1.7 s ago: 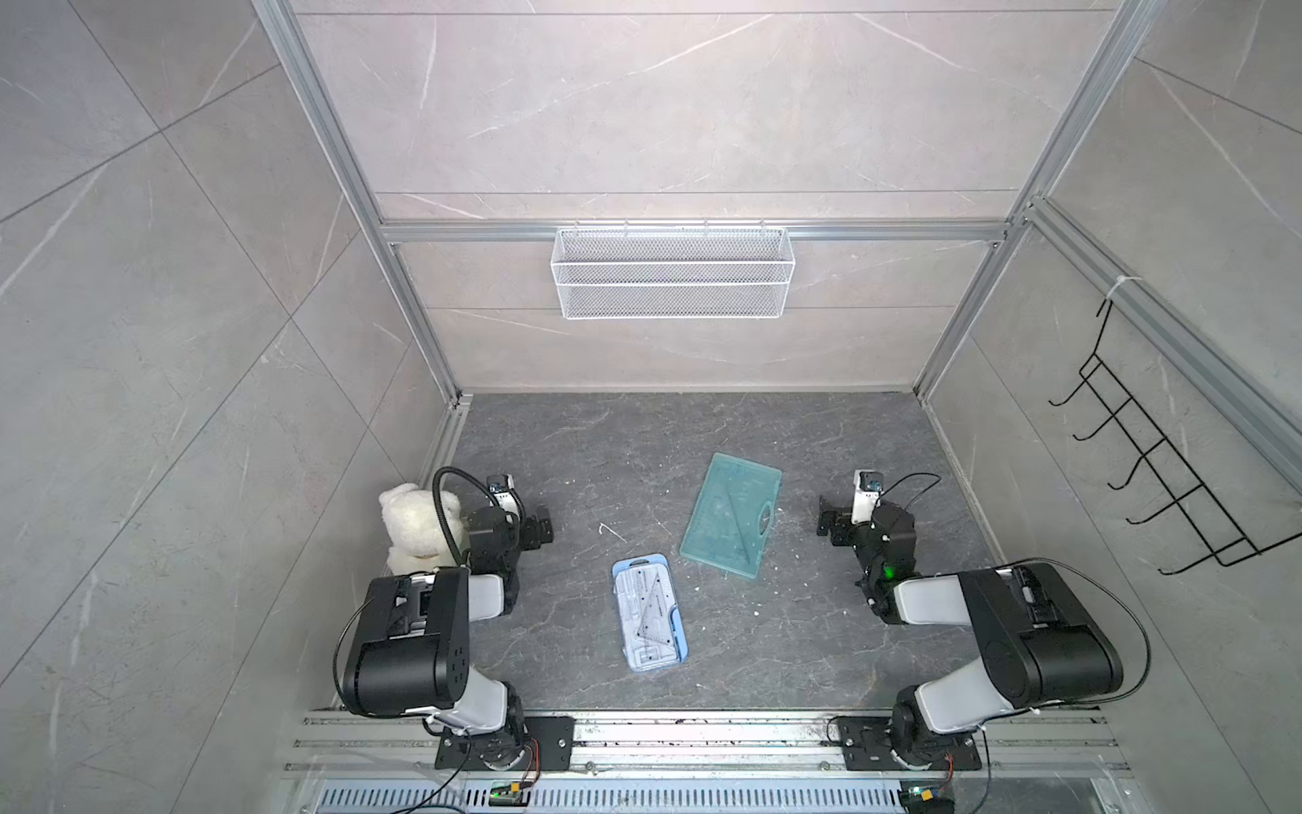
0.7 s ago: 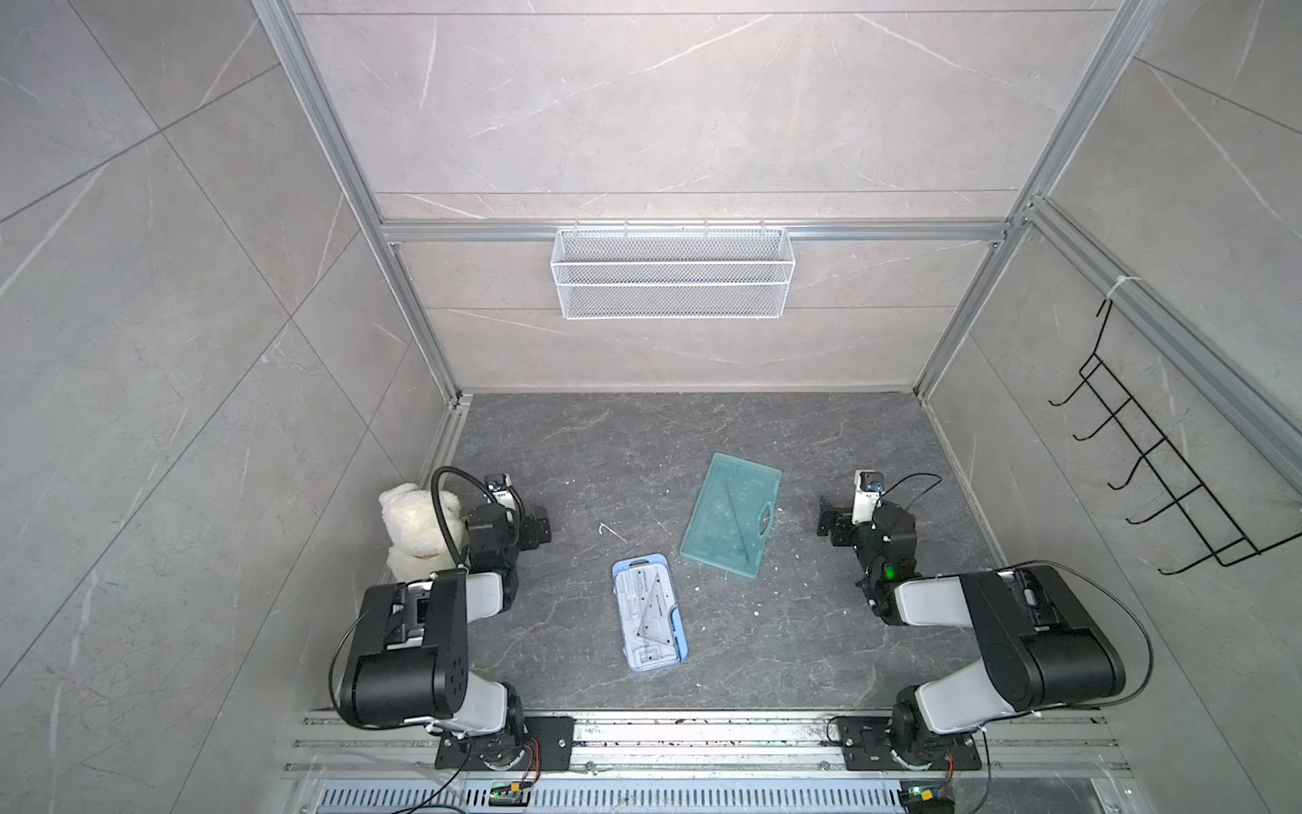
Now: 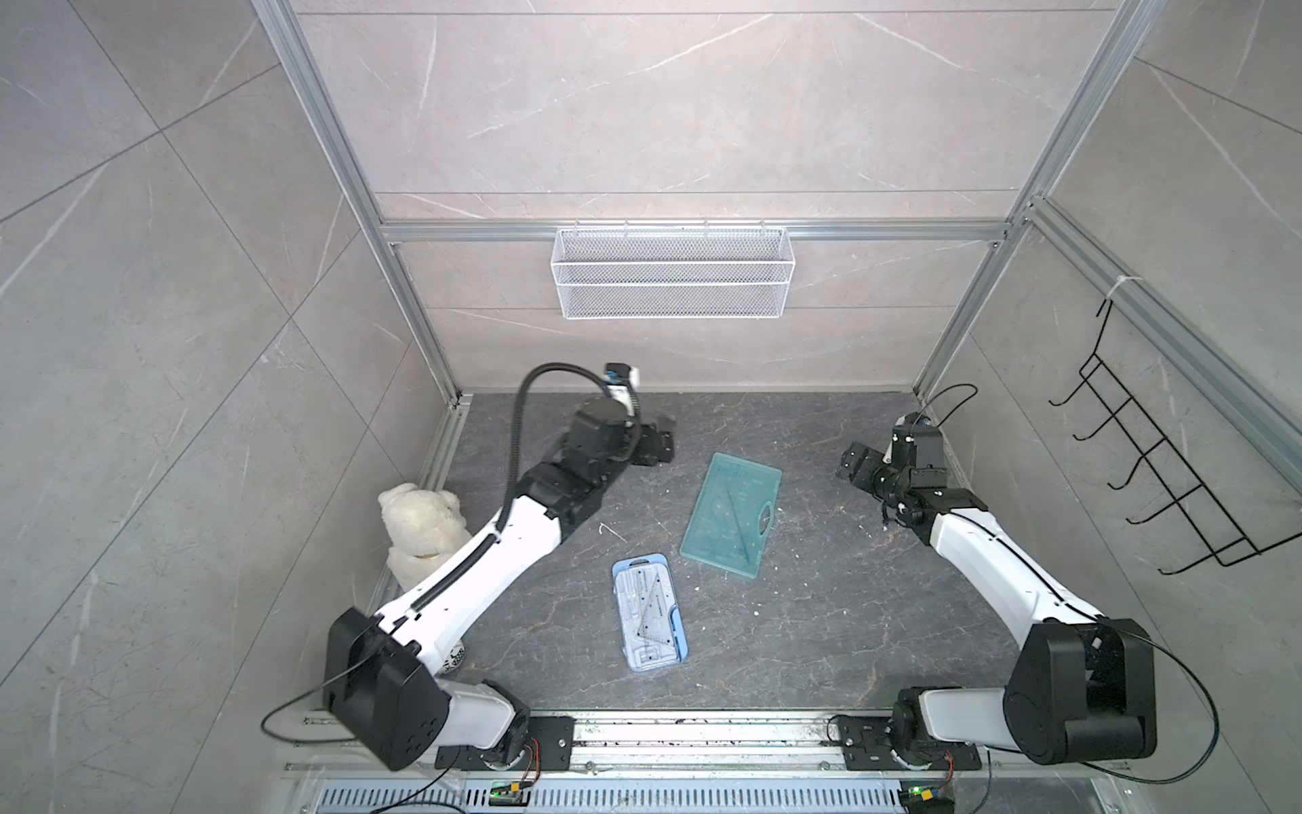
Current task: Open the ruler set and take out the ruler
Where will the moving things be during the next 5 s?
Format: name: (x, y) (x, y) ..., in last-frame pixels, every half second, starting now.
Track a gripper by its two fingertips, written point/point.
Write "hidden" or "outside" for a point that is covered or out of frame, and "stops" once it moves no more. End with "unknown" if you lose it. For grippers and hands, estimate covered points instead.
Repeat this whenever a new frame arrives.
robot's left gripper: (618, 415)/(668, 417) (749, 512)/(785, 540) (766, 516)/(797, 538) (765, 523)/(792, 539) (771, 531)/(790, 542) (774, 534)/(781, 537) (780, 486)/(801, 498) (772, 530)/(789, 542) (779, 532)/(784, 535) (783, 535)/(786, 537) (770, 493)/(773, 495)
robot's right gripper: (844, 455)/(890, 476) (878, 476)/(911, 498) (874, 488)/(906, 509) (872, 488)/(902, 509) (873, 489)/(896, 506) (872, 490)/(896, 507) (867, 482)/(896, 504) (871, 482)/(902, 506) (867, 490)/(898, 513) (866, 490)/(897, 514) (842, 491)/(865, 510)

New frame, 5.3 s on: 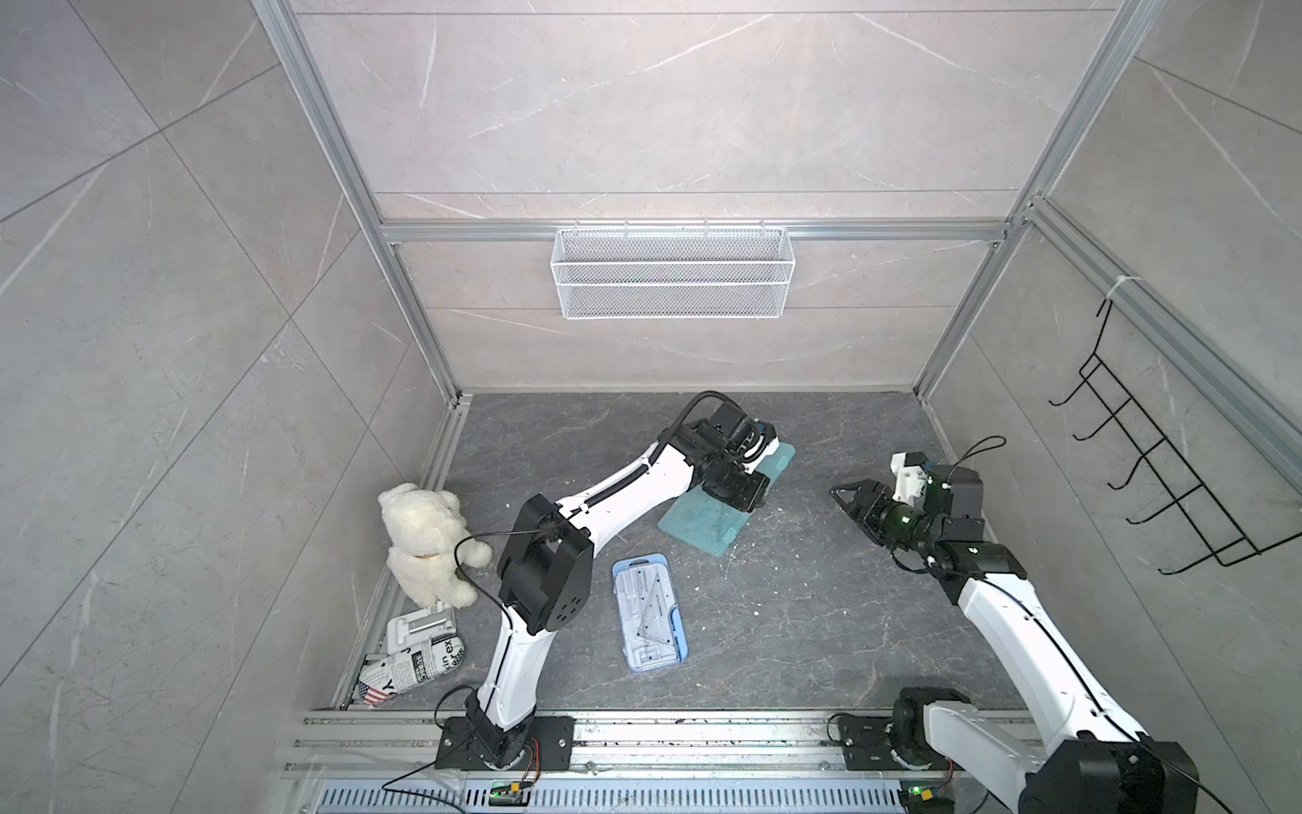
teal plastic ruler set case: (728, 495) (747, 503) (753, 509) (755, 520) (757, 523) (756, 524) (755, 525) (759, 523) (750, 517) (734, 514) (742, 521)
robot's left gripper: (761, 501)/(765, 503) (778, 510)/(780, 511) (783, 517)/(786, 518) (787, 530)/(790, 531) (786, 530)/(789, 532) (787, 530)/(789, 532) (788, 534)/(790, 535) (789, 531)/(792, 532) (791, 531)/(793, 533) (756, 529)/(758, 530) (782, 526)/(785, 528)
robot's right gripper: (831, 490)/(846, 506) (818, 480)/(828, 499) (812, 478)/(820, 496) (805, 479)/(811, 496) (805, 485)/(810, 496) (803, 483)/(810, 496) (805, 491)/(808, 498) (810, 490)/(814, 496) (817, 492)/(823, 498) (816, 504)/(825, 515) (811, 503)/(822, 521)

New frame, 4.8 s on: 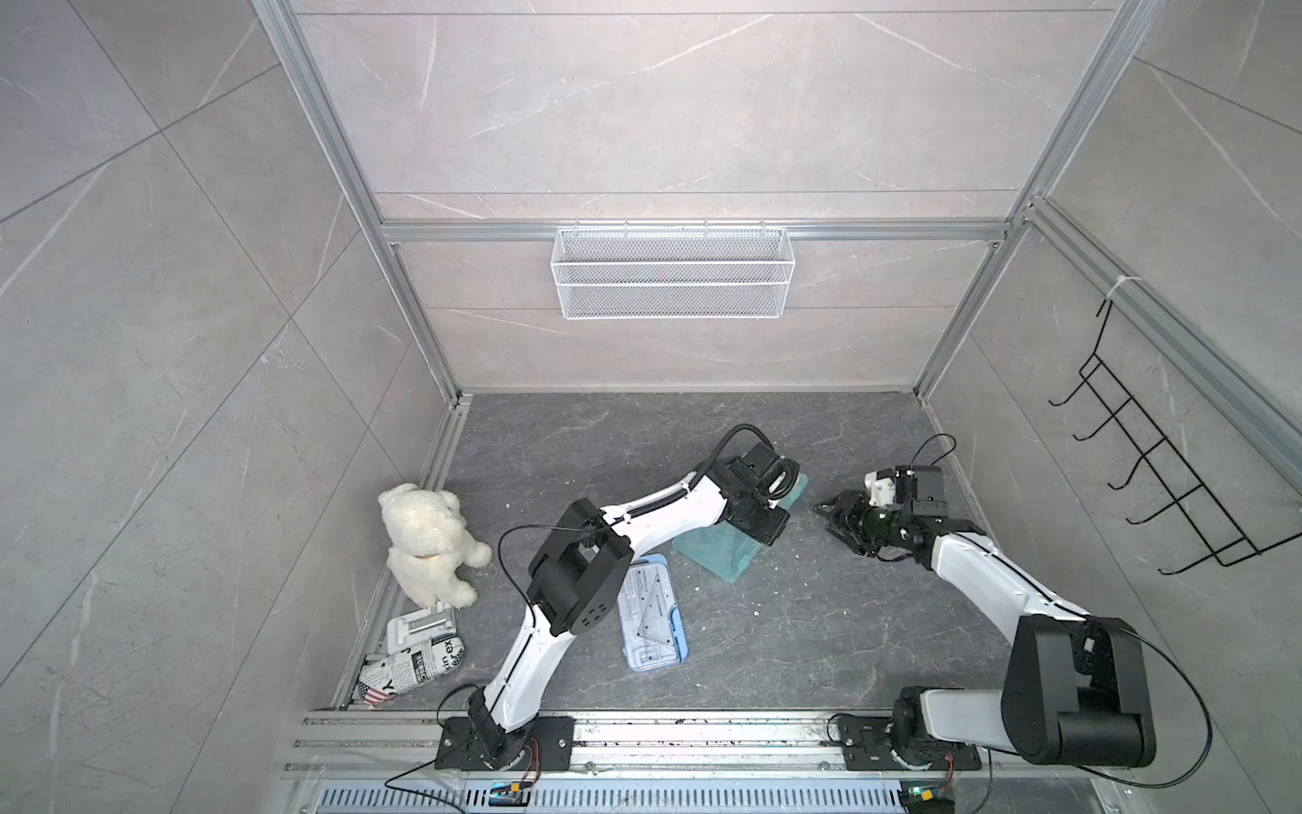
robot's right gripper: (814, 508)/(827, 525) (813, 486)/(820, 503) (809, 480)/(812, 493) (802, 480)/(803, 490) (802, 486)/(803, 490) (806, 479)/(806, 480) (800, 487)/(805, 500) stops

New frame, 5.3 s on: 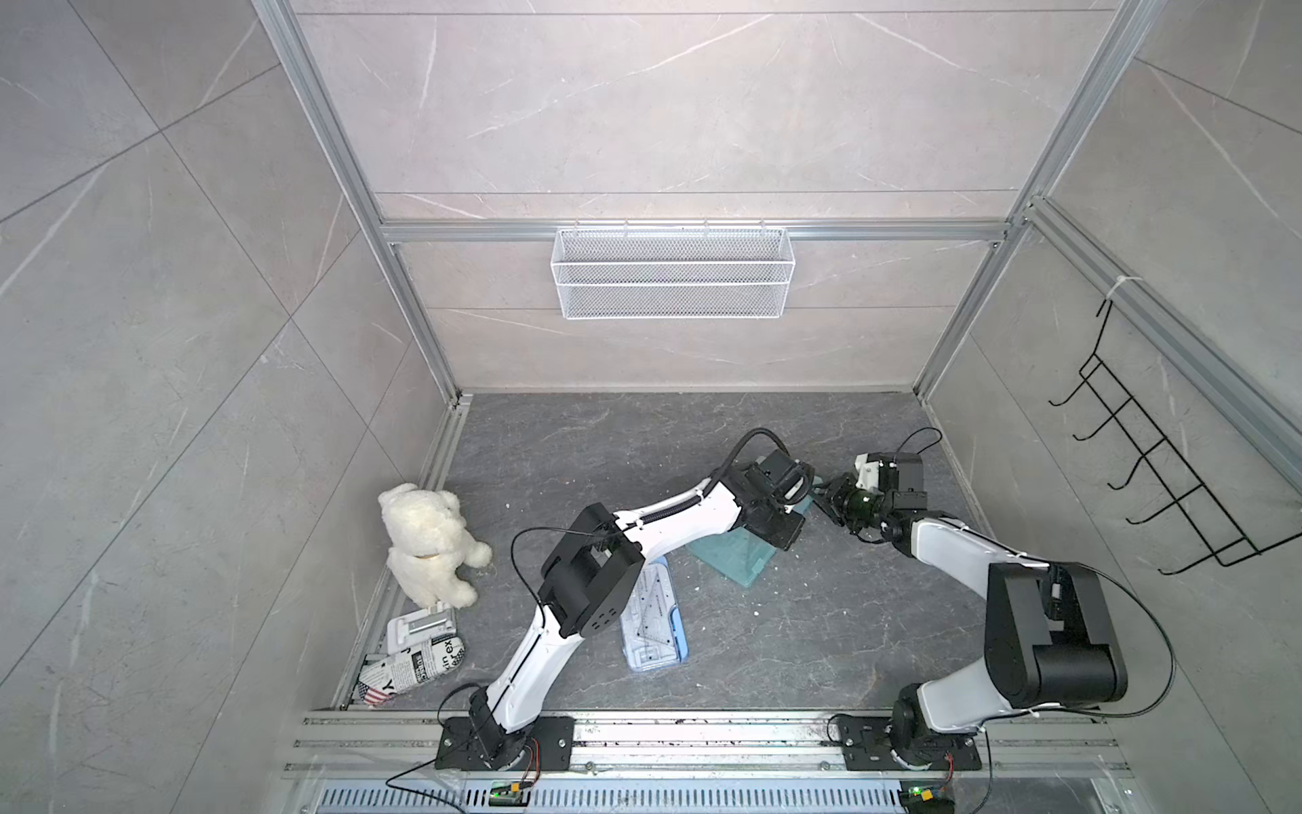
teal plastic ruler set case: (757, 525) (714, 507) (723, 513) (736, 505) (740, 509) (745, 519) stops
robot's left gripper: (785, 531)/(788, 532) (744, 519)/(747, 520) (749, 524)/(752, 525) (772, 509)/(774, 510) (775, 514)/(778, 515) (779, 525)/(782, 526) stops
robot's right gripper: (808, 491)/(812, 497) (817, 507)/(818, 508) (817, 503)/(828, 518) (814, 490)/(817, 501) (807, 475)/(809, 487) stops

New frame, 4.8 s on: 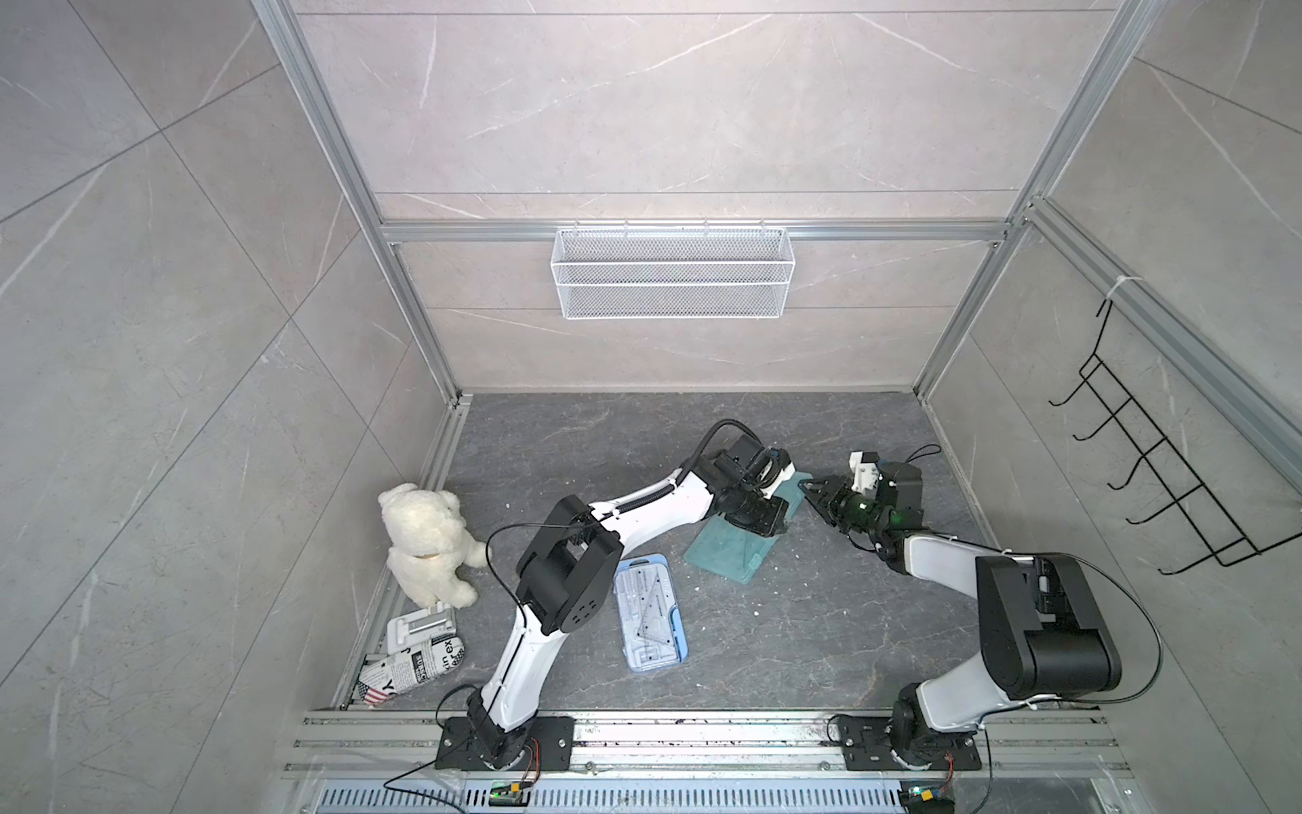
robot's left gripper: (785, 529)/(788, 530) (784, 532)/(787, 533) (783, 529)/(786, 531) (749, 523)/(752, 525) (756, 529)/(759, 530) (775, 517)/(777, 518) (776, 519)/(779, 520) (777, 520)/(780, 521) (777, 523)/(780, 524) stops

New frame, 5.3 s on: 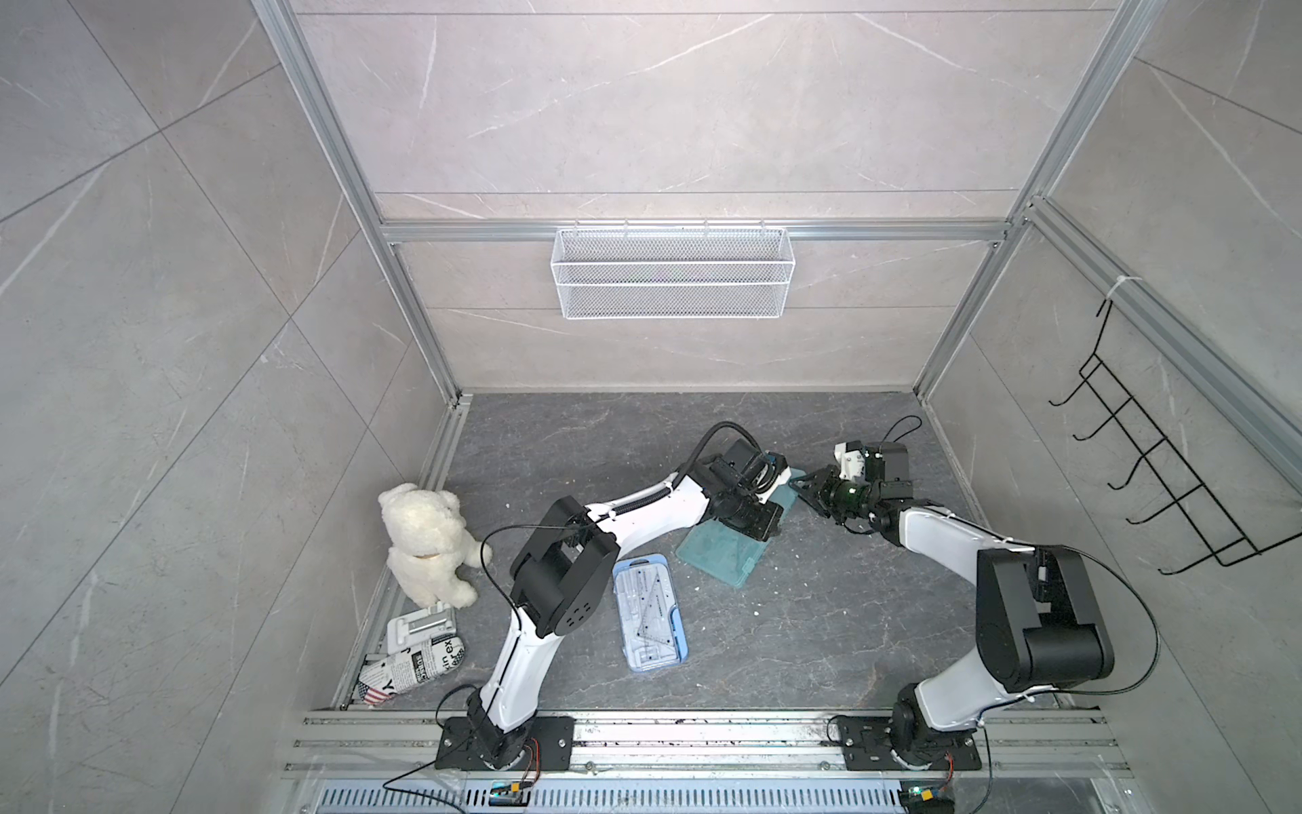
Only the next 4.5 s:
teal plastic ruler set case: (740, 525) (744, 516) (753, 508) (765, 506) (752, 504) (712, 495) (696, 491) stops
robot's left gripper: (777, 532)/(780, 533) (770, 525)/(773, 527) (778, 521)/(780, 523) (789, 522)/(792, 524) (794, 518)/(797, 519) (732, 492)/(735, 491) (730, 497)/(733, 497) (739, 490)/(742, 489) stops
robot's right gripper: (790, 484)/(794, 489) (790, 480)/(795, 486) (803, 476)/(807, 482) (814, 475)/(816, 481) (817, 468)/(819, 475) (803, 463)/(803, 463) (809, 480)/(815, 490) (774, 513)/(782, 523) (736, 524)/(744, 533) (725, 527)/(729, 532)

